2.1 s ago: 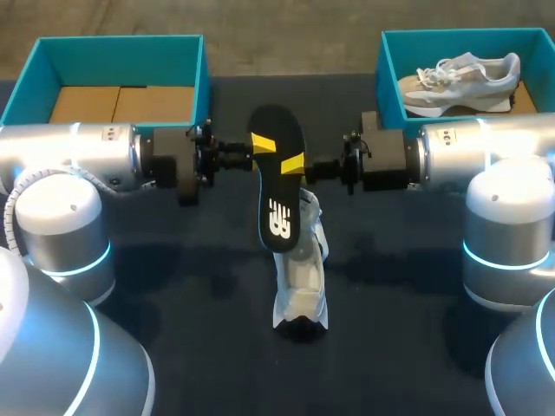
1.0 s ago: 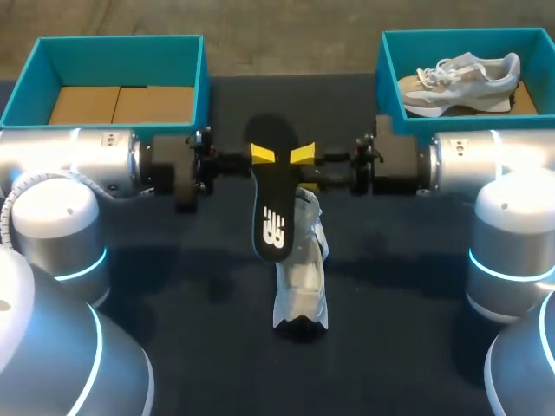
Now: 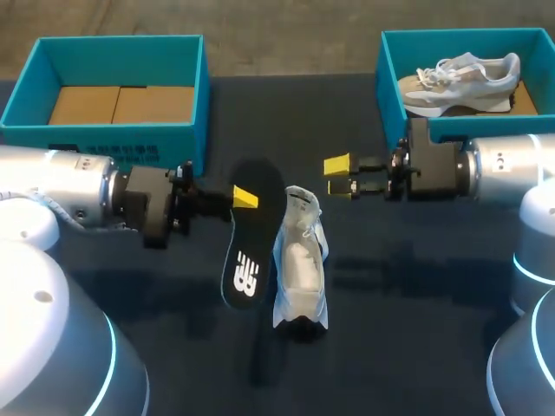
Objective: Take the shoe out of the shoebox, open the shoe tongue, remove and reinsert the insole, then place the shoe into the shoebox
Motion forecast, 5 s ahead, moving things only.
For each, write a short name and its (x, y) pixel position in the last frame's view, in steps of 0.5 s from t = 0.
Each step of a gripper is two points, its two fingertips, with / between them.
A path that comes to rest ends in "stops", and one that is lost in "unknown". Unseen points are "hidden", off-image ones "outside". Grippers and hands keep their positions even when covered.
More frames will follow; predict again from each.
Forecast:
black insole with white logo: (254, 231) (242, 245) (232, 263) (223, 279) (225, 293) (232, 299) (240, 314) (247, 323) (254, 322) (258, 314) (257, 308)
robot's left gripper: (256, 204)/(255, 207) (250, 217)/(250, 221) (243, 234)/(243, 237) (240, 254)/(239, 258) (243, 265)/(242, 269) (248, 278)/(247, 282) (255, 293)/(254, 297) (257, 296)/(256, 300) (266, 299)/(266, 302) (272, 295)/(271, 299) (270, 290)/(270, 294)
robot's right gripper: (324, 170)/(328, 187) (345, 199)/(353, 194) (354, 209)/(363, 202) (362, 245)/(364, 218) (362, 270)/(372, 235) (360, 291)/(364, 248) (349, 307)/(349, 264) (342, 308)/(342, 266) (337, 304)/(338, 261) (340, 301)/(341, 257) (341, 302)/(342, 258)

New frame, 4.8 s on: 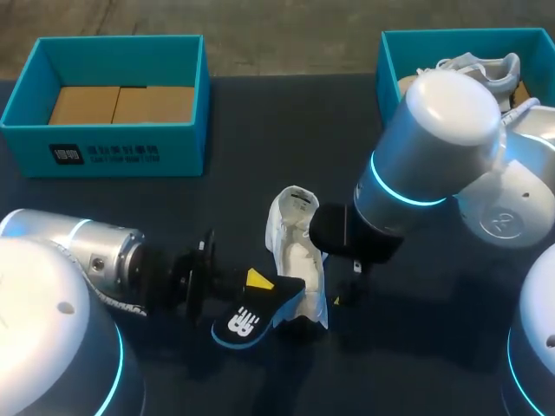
black insole with white logo: (258, 308) (257, 309) (259, 297) (267, 293) (270, 291) (273, 295) (281, 296) (284, 296) (286, 295) (289, 295) (293, 293)
robot's left gripper: (271, 290)/(270, 294) (270, 290)/(270, 294) (276, 283)/(275, 287) (281, 280)/(280, 283) (280, 279)/(279, 283) (285, 282)/(284, 286) (292, 283)/(292, 286) (299, 285)/(298, 288) stops

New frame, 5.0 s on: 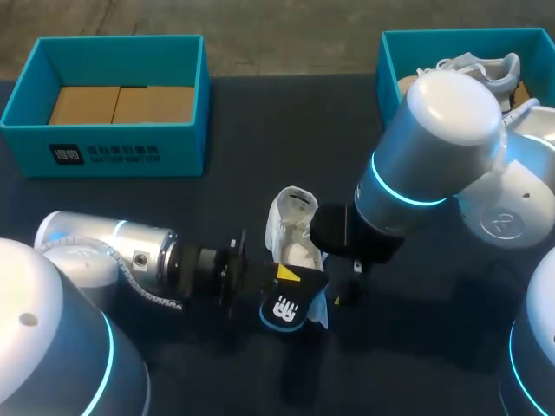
black insole with white logo: (293, 293) (297, 289) (300, 282) (301, 279) (302, 276) (301, 281) (302, 280) (304, 275) (304, 274) (300, 269) (297, 264)
robot's left gripper: (299, 282)/(298, 286) (299, 278)/(299, 281) (299, 273)/(298, 277) (297, 270)/(297, 273) (298, 270)/(298, 273) (296, 271)/(295, 277) (299, 271)/(299, 279) (305, 267)/(303, 276) (310, 267)/(308, 278) (305, 271)/(304, 275) (300, 269)/(299, 272)

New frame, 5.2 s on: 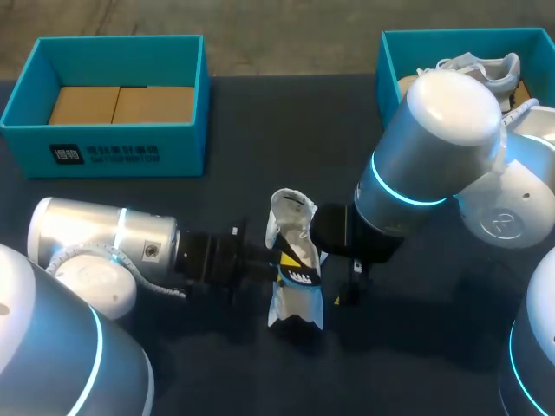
robot's left gripper: (298, 268)/(297, 271) (301, 267)/(300, 271) (306, 266)/(304, 277) (310, 271)/(309, 275) (302, 272)/(302, 275) (302, 269)/(302, 272) (304, 263)/(302, 275) (306, 264)/(303, 276) (308, 273)/(307, 276) (302, 274)/(301, 277) (303, 269)/(302, 272)

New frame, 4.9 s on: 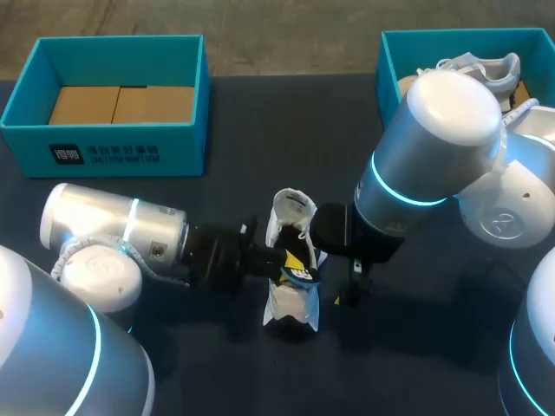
robot's left gripper: (302, 269)/(301, 272) (305, 268)/(302, 278) (305, 265)/(303, 275) (305, 274)/(304, 277) (299, 273)/(298, 275) (303, 269)/(299, 281) (300, 265)/(295, 280) (297, 276)/(296, 279) (293, 272)/(292, 275) (300, 271)/(296, 279) (299, 265)/(294, 281)

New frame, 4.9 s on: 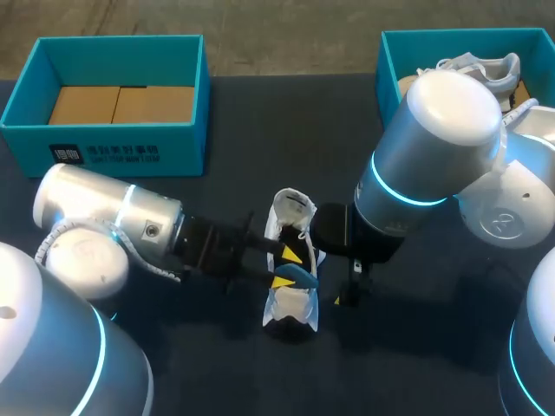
robot's left gripper: (300, 264)/(294, 281) (297, 277)/(296, 279) (295, 273)/(294, 275) (302, 261)/(293, 281) (295, 264)/(286, 283) (291, 274)/(287, 281) (291, 270)/(289, 272) (298, 268)/(291, 281) (295, 266)/(289, 281) (306, 269)/(299, 285) (301, 281)/(300, 284)

